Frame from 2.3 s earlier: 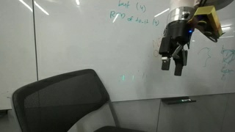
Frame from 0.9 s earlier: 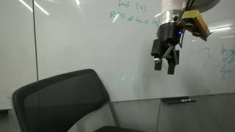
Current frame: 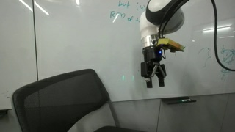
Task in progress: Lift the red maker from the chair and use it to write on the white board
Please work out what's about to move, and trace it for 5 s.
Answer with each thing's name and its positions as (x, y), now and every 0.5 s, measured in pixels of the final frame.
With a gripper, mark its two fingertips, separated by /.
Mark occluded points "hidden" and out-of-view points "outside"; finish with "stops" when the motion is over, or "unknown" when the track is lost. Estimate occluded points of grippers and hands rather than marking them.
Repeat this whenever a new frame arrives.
gripper: (162, 86)/(151, 88) (164, 95)/(154, 99) (164, 96)/(154, 100) (166, 100)/(156, 104) (163, 116)/(154, 121) (155, 126)/outside (151, 129)/outside outside outside outside outside

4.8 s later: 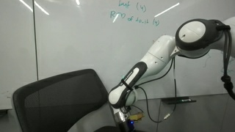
red marker: hidden hidden hidden hidden hidden hidden hidden hidden hidden (142, 119) (143, 108)
gripper: outside outside outside outside outside outside outside outside (141, 128)/(139, 129) (142, 117)/(140, 119) (143, 107)/(141, 108)

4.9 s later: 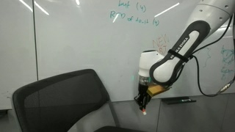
red marker: (143, 109) (145, 100) (146, 87) (146, 79) (145, 75) (145, 75) (146, 76) (146, 76) (145, 77) (147, 76) (149, 76)
gripper: (143, 109)/(141, 110) (145, 99)/(142, 100) (147, 86)/(144, 87) (148, 76)/(145, 77) (146, 74)/(143, 75) (146, 74)/(144, 75) (147, 76)/(145, 77) (147, 78)/(145, 79) (147, 75)/(145, 76) (146, 75)/(144, 77) (150, 74)/(148, 76)

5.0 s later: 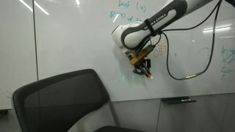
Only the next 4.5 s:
red marker: (149, 76) (156, 88) (149, 104) (143, 124) hidden hidden hidden hidden hidden hidden
gripper: (150, 74)/(148, 76) (158, 87)/(156, 89) (151, 102)/(149, 104) (143, 123)/(142, 125) outside outside stops

